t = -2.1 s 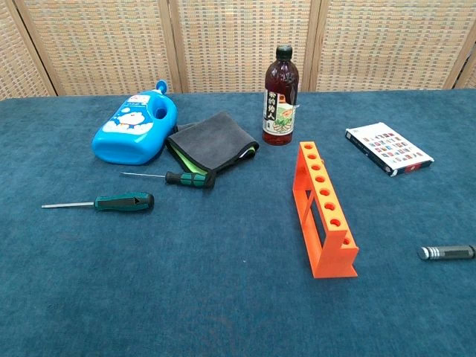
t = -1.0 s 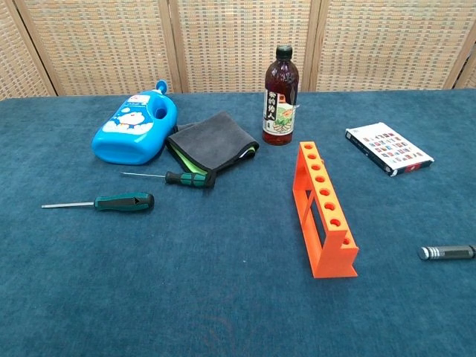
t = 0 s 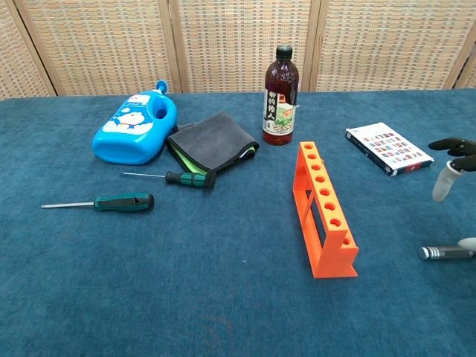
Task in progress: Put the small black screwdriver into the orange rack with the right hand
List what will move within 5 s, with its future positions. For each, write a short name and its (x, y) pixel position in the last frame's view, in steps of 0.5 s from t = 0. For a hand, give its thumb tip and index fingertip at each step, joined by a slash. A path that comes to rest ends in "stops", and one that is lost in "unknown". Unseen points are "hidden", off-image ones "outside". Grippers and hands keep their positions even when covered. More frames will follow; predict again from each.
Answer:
small black screwdriver: (460, 252) (460, 252) (460, 252) (460, 252) (460, 252) (460, 253) (462, 253) (456, 212) (432, 112) (407, 53) (376, 72)
right robot hand: (460, 243)/(438, 199) (454, 252)/(434, 218) (449, 256)/(432, 231) (450, 263)/(434, 239) (445, 262)/(434, 242) (441, 265)/(433, 246) (440, 261)/(437, 246) (439, 213)/(438, 197) (436, 90)/(440, 76) (424, 10)/(431, 4) (386, 36)/(390, 27)

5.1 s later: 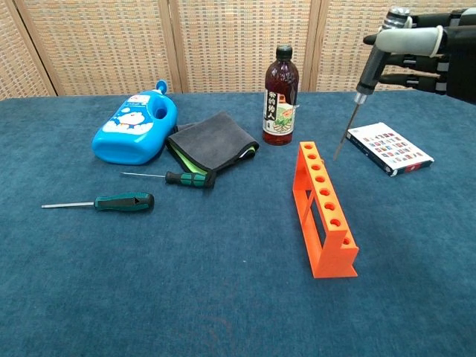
small black screwdriver: (370, 76) (353, 90) (346, 96) (344, 98) (344, 108) (343, 123) (337, 139) (332, 143) (330, 151) (328, 159) (326, 163)
right robot hand: (378, 41)/(382, 31) (359, 56)/(363, 47) (349, 63)/(355, 53) (348, 65)/(354, 55) (348, 74)/(354, 65) (348, 90)/(353, 82) (342, 108)/(348, 99) (335, 112)/(341, 103) (333, 122)/(338, 112) (331, 131)/(336, 122) (330, 137)/(335, 127)

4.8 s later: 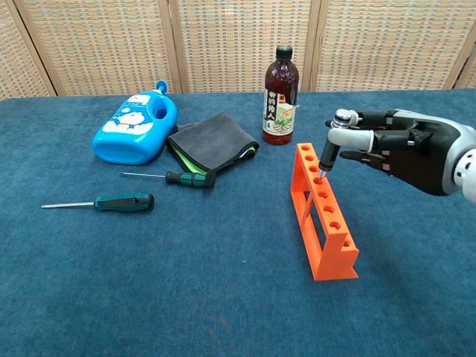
small black screwdriver: (326, 161) (326, 164) (325, 168) (324, 168) (324, 166) (324, 170) (322, 172) (321, 176) stops
right robot hand: (330, 135)/(335, 126) (330, 138)/(335, 129) (329, 143)/(334, 132) (327, 142)/(332, 132) (327, 138)/(332, 129) (327, 144)/(332, 134) (326, 148)/(330, 137) (326, 152)/(331, 143) (325, 151)/(329, 141) (325, 153)/(328, 143) (325, 156)/(327, 145)

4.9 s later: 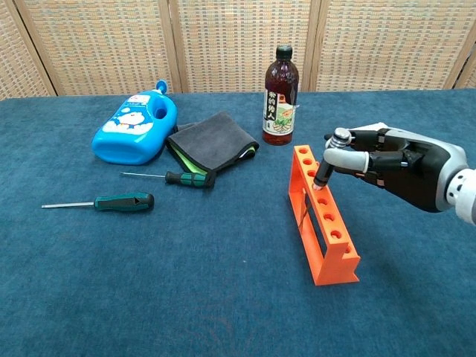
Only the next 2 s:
right robot hand: (326, 155)/(329, 144) (324, 163)/(319, 146) (327, 160)/(317, 141) (393, 123)/(380, 90) outside

